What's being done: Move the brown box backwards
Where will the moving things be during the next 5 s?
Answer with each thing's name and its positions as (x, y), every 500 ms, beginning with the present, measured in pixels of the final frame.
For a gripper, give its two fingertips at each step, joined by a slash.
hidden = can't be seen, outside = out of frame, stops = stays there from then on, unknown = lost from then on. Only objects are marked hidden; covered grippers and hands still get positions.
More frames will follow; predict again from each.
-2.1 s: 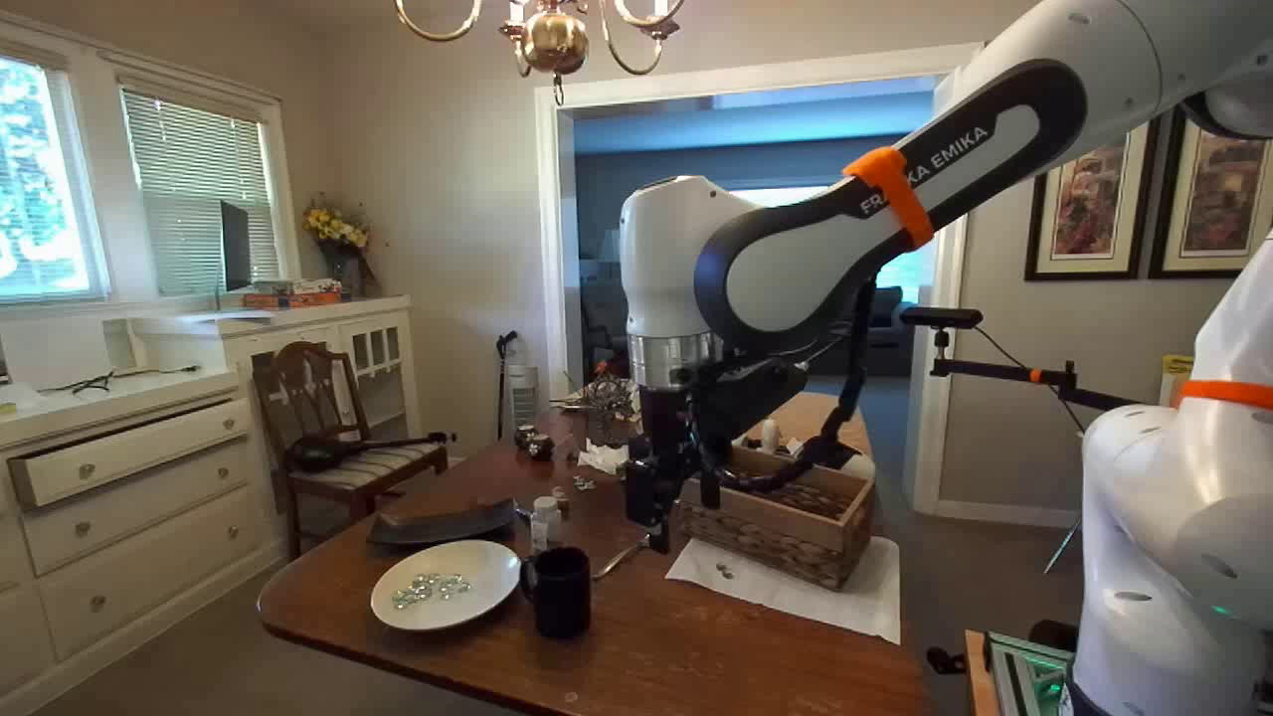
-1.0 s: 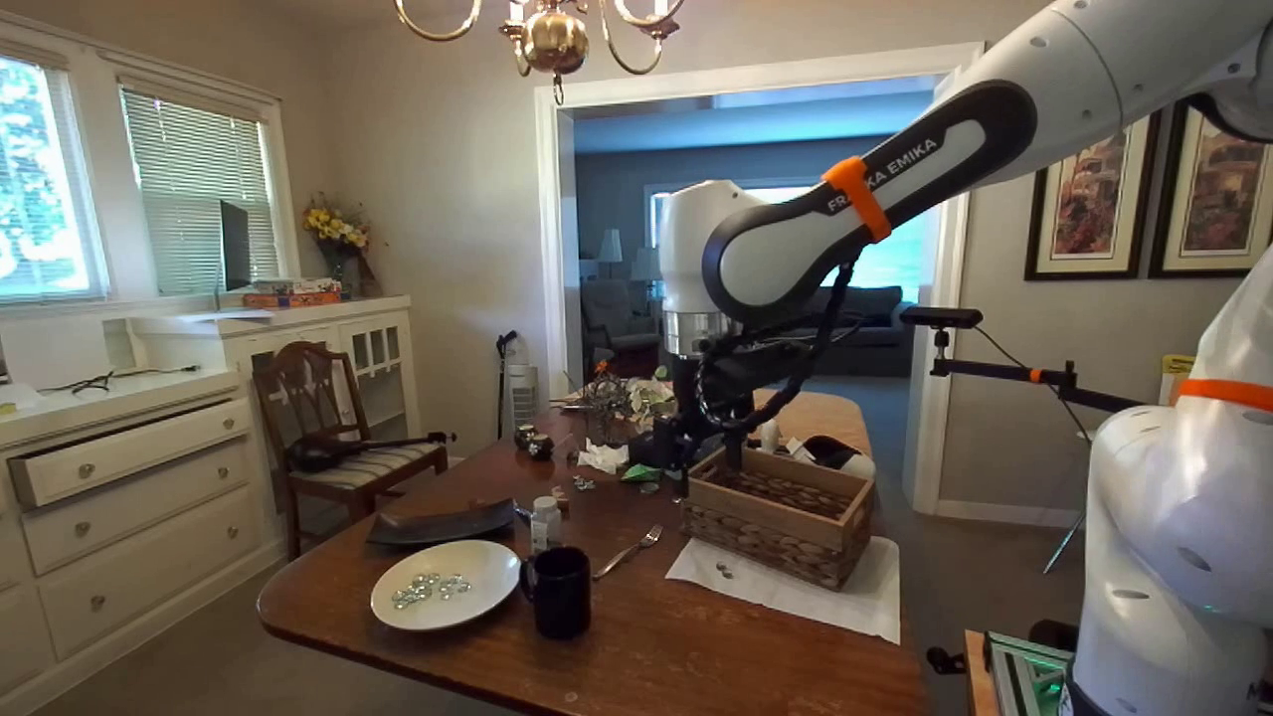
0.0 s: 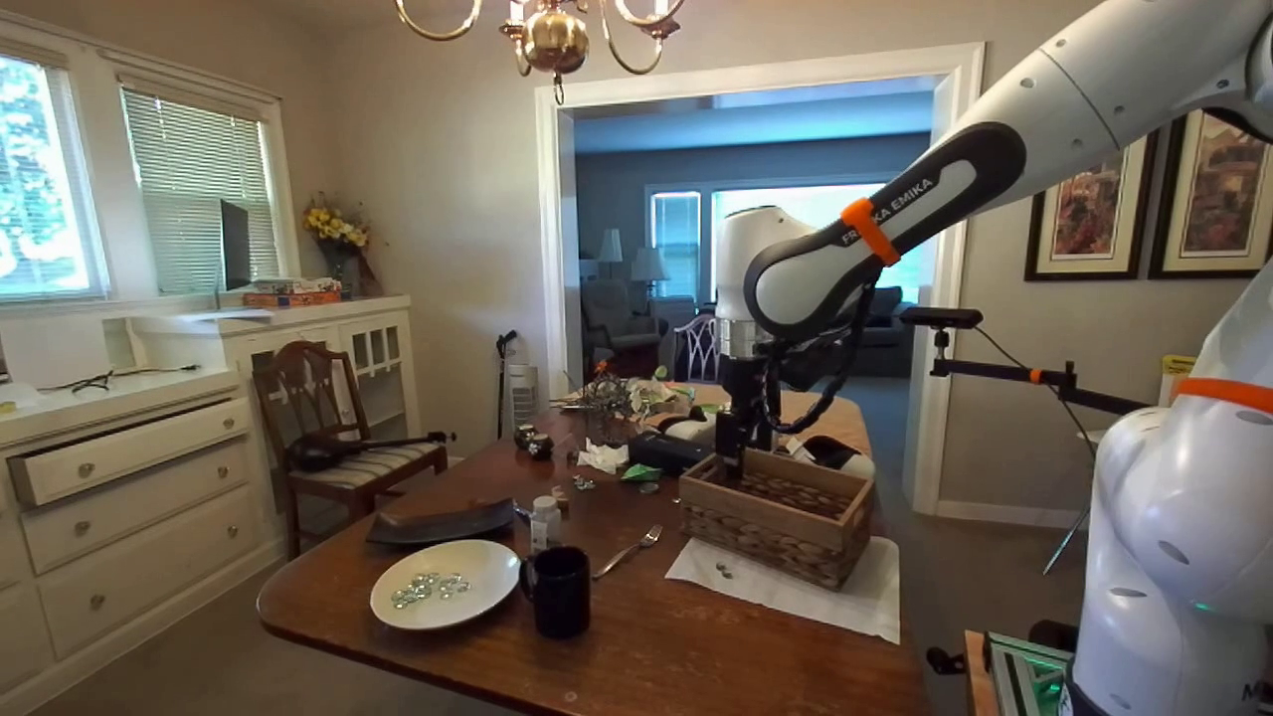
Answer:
brown woven box: (776, 513) (776, 513) (776, 513) (777, 513) (780, 510) (784, 507) (786, 467) (787, 431) (774, 420) (750, 409) (717, 392)
gripper: (762, 451)/(737, 478) (798, 446)/(779, 473) (783, 464)/(766, 492) (757, 490)/(736, 516) (745, 507)/(735, 518) (743, 507)/(739, 511) (759, 458)/(756, 463) (771, 425)/(771, 430) (773, 432)/(773, 436) (750, 430)/(750, 434) (717, 385)/(720, 389)

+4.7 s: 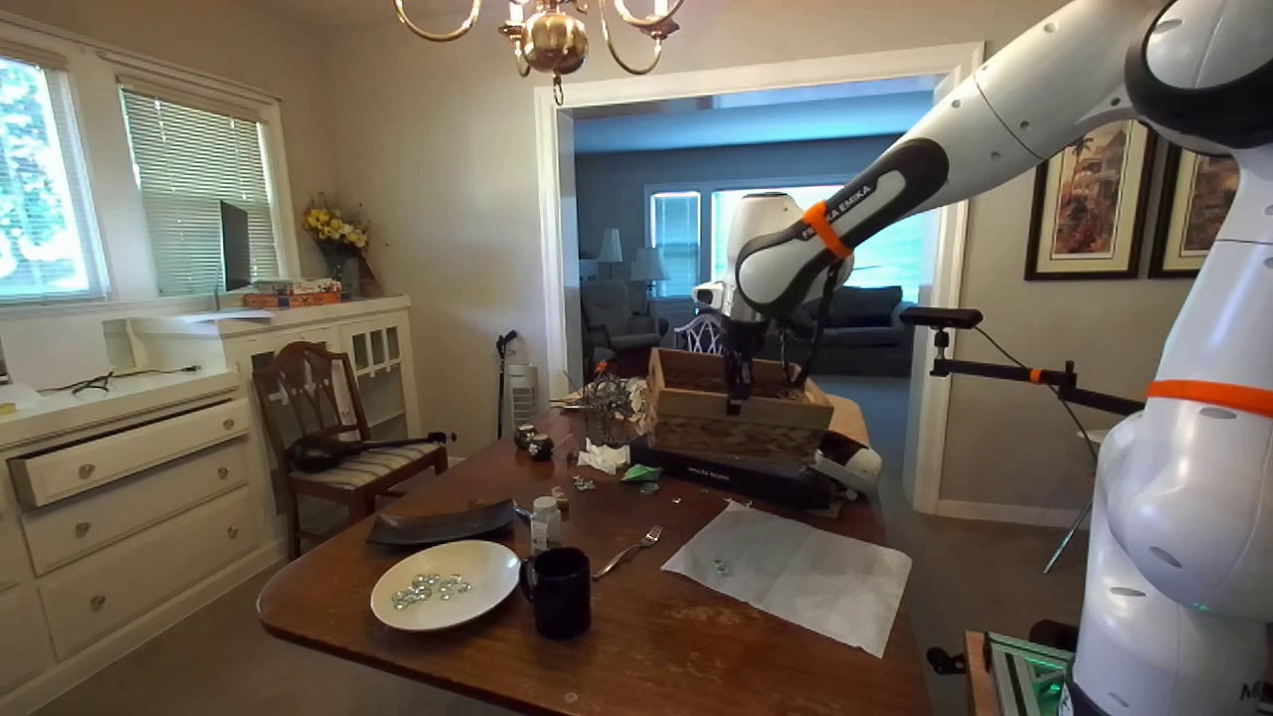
brown woven box: (738, 404) (699, 381) (681, 376) (671, 381) (621, 393) (570, 405) (555, 421) (553, 437) (578, 451) (601, 459) (614, 444)
gripper: (731, 409)/(732, 413) (713, 372)/(717, 375) (697, 367)/(703, 369) (699, 372)/(704, 374) (649, 386)/(655, 388) (598, 398)/(604, 401) (572, 413)/(577, 416) (583, 435)/(589, 438) (614, 444)/(620, 446) (631, 449)/(636, 451) (659, 446)/(663, 448)

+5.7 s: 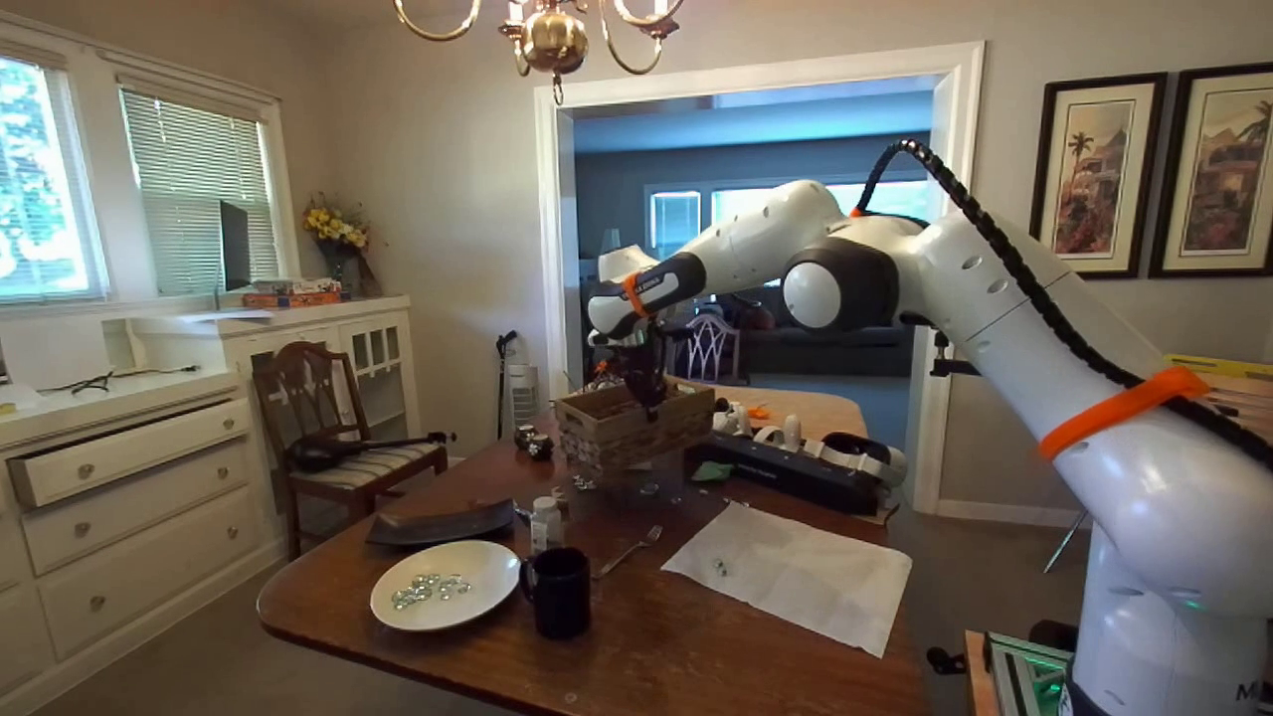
brown woven box: (633, 424) (624, 389) (630, 388) (638, 402) (635, 415) (630, 427) (609, 438) (580, 447) (562, 453) (553, 459) (542, 466)
gripper: (651, 418)/(655, 420) (645, 375)/(650, 377) (656, 377)/(660, 378) (661, 395)/(665, 396) (652, 413)/(656, 415) (652, 418)/(656, 421) (639, 436)/(643, 438) (607, 443)/(612, 446) (586, 451)/(591, 454) (583, 454)/(588, 457) (570, 464)/(575, 467)

